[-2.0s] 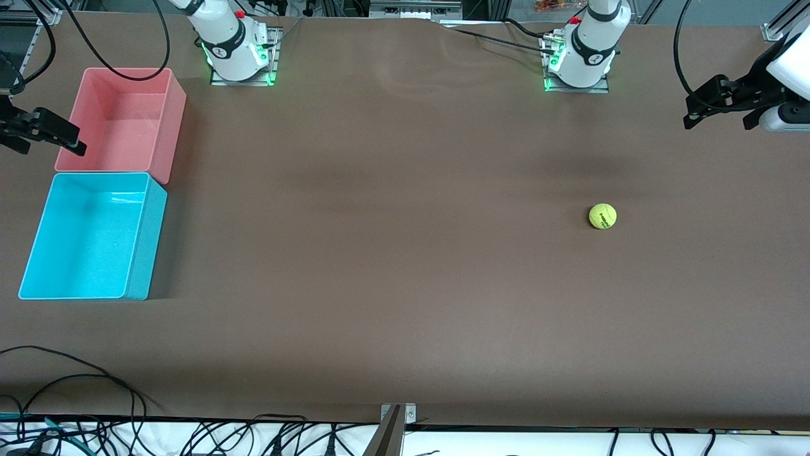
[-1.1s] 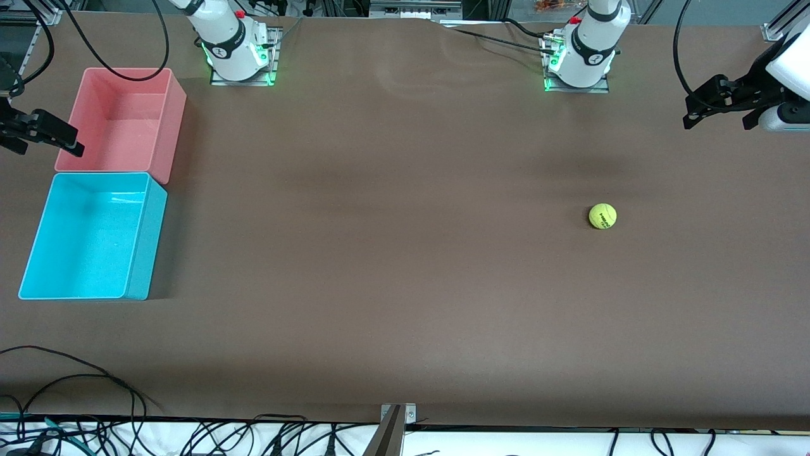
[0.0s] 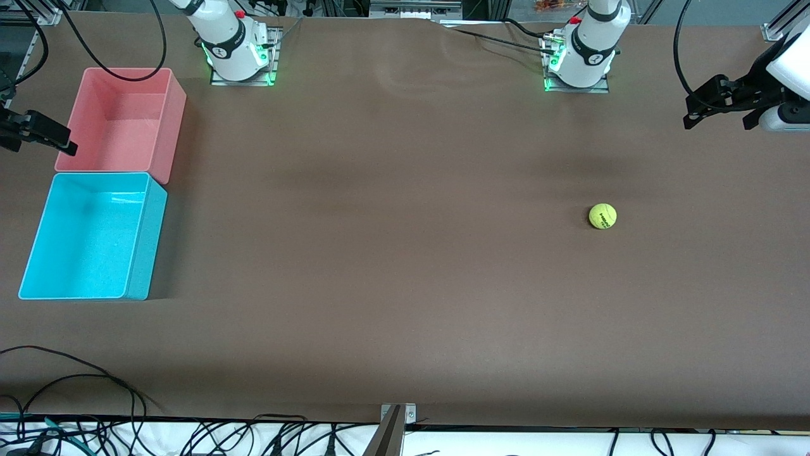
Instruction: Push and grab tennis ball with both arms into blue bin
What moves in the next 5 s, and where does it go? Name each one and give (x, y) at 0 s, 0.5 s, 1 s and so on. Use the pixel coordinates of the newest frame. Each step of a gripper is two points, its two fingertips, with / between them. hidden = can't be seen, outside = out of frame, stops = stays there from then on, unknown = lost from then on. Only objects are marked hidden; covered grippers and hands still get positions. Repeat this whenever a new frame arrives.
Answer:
robot's left gripper: (688, 122)/(742, 123) (691, 122)/(745, 123) (691, 123)/(745, 121) (689, 120)/(742, 117) (680, 113)/(733, 111) (679, 111)/(731, 109) (673, 109)/(726, 108) (662, 107)/(715, 108) stops

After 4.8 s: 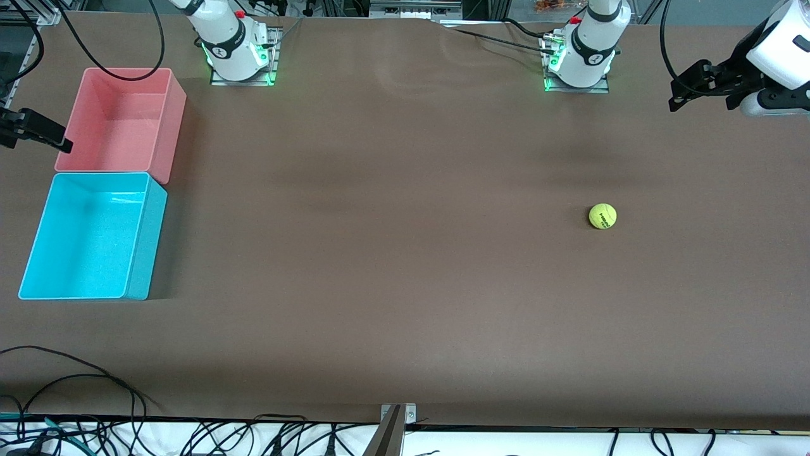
robot's left gripper: (673, 105)/(725, 104) (659, 118)/(708, 116) (653, 129)/(700, 127) (654, 135)/(701, 133) (636, 158)/(679, 156) (632, 180)/(672, 177) (620, 194)/(658, 190) (607, 202)/(640, 198) (610, 200)/(626, 200) (617, 198)/(617, 198) (620, 197)/(620, 197)
robot's right gripper: (16, 143)/(68, 148) (17, 143)/(69, 147) (26, 137)/(77, 140) (21, 131)/(73, 134) (19, 131)/(71, 135) (18, 126)/(70, 130) (17, 126)/(69, 130) (18, 123)/(70, 127) stops

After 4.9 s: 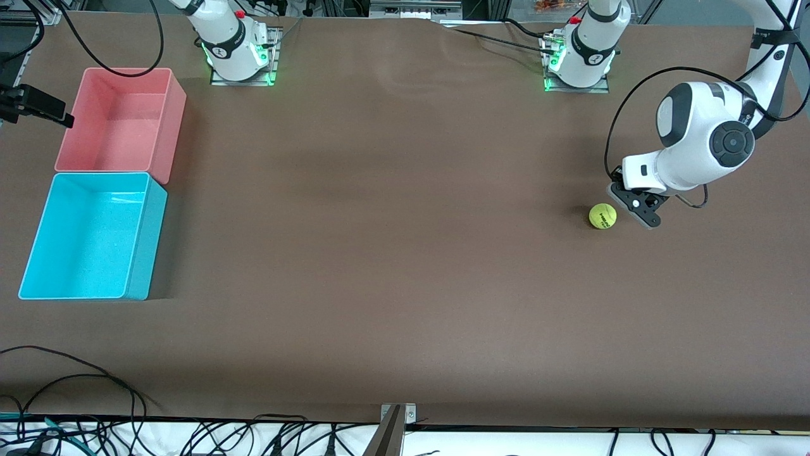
yellow tennis ball: (602, 217) (602, 217) (602, 217) (602, 217) (602, 217) (601, 217) (600, 217) (545, 216) (455, 214) (372, 218) (304, 229)
robot's left gripper: (617, 197)/(618, 197) (633, 200)/(634, 201) (636, 209)/(636, 209) (625, 210)/(625, 210) (621, 214)/(621, 214) (623, 218)/(623, 218) (622, 219)/(622, 220) (562, 220)/(562, 220) (553, 221)/(553, 221) stops
robot's right gripper: (19, 118)/(70, 122) (17, 115)/(68, 120) (17, 115)/(68, 119) (16, 115)/(68, 119) (16, 115)/(68, 119) (15, 114)/(66, 119) (14, 114)/(65, 119) (14, 114)/(65, 119) (14, 114)/(65, 119) (20, 114)/(70, 118) (61, 132)/(105, 134)

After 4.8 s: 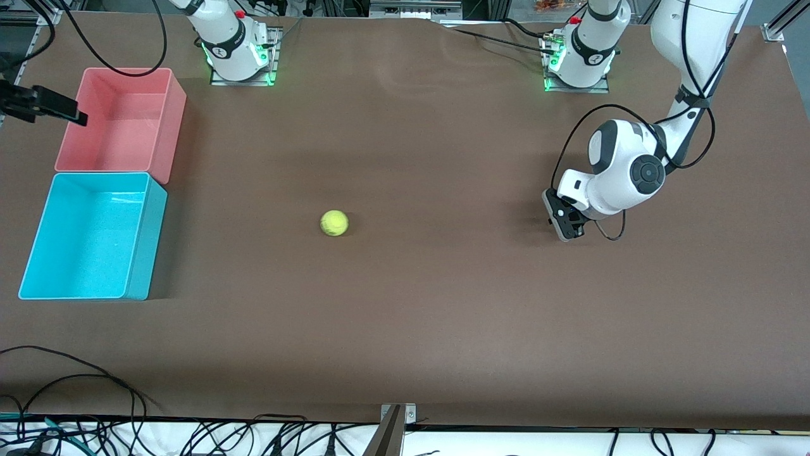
yellow tennis ball: (334, 223) (270, 237) (216, 256) (197, 270) (178, 284) (160, 298) (155, 301) (153, 301) (153, 300) (152, 299) (149, 291)
robot's left gripper: (552, 221)/(552, 221) (554, 221)/(555, 222) (572, 210)/(583, 232) (592, 199)/(611, 230) (596, 198)/(615, 229) (599, 198)/(619, 229) (601, 198)/(621, 229) (605, 197)/(627, 228) (620, 195)/(645, 226) (645, 181)/(676, 211) (656, 146)/(692, 175)
robot's right gripper: (38, 118)/(85, 121) (93, 151)/(133, 152) (144, 180)/(182, 179) (142, 205)/(182, 199) (134, 240)/(175, 228) (150, 279)/(189, 262) (149, 304)/(183, 282) (141, 313)/(172, 288) (137, 315)/(168, 291) (143, 314)/(165, 297) (137, 315)/(159, 298)

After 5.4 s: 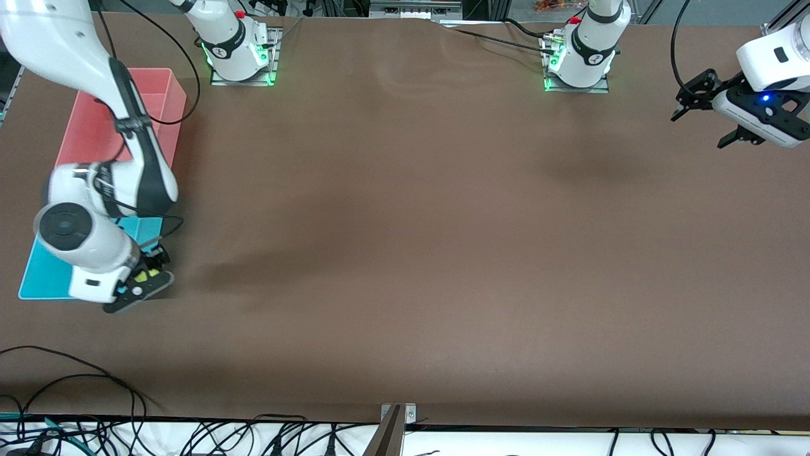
yellow tennis ball: (142, 270) (104, 219) (101, 204) (115, 202) (132, 202) (143, 198) stops
robot's left gripper: (676, 117)/(718, 142) (679, 76)/(731, 92) (693, 62)/(751, 69) (679, 93)/(730, 93) (676, 100)/(726, 100) (679, 105)/(730, 105) (679, 104)/(730, 105) (678, 104)/(729, 105) (675, 104)/(727, 105) (667, 102)/(719, 105) (663, 100)/(714, 102)
robot's right gripper: (130, 282)/(157, 268) (90, 225)/(116, 214) (89, 209)/(110, 198) (119, 209)/(134, 198) (115, 209)/(137, 194) (100, 208)/(121, 192) (57, 188)/(81, 170) (3, 177)/(38, 157) outside/(13, 156) outside outside/(29, 159)

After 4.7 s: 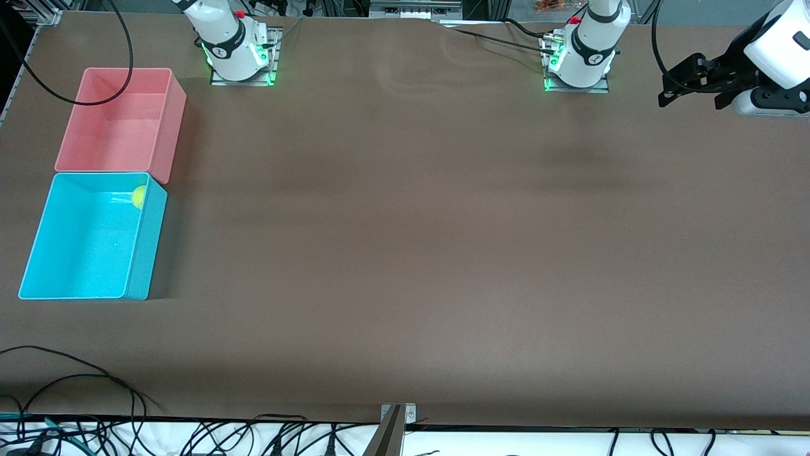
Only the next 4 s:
robot's right gripper: outside (2, 156)/(51, 156) (65, 163)/(114, 161) (86, 175)/(135, 170) (74, 174)/(123, 170) (71, 165)/(120, 162) (58, 157)/(108, 156) stops

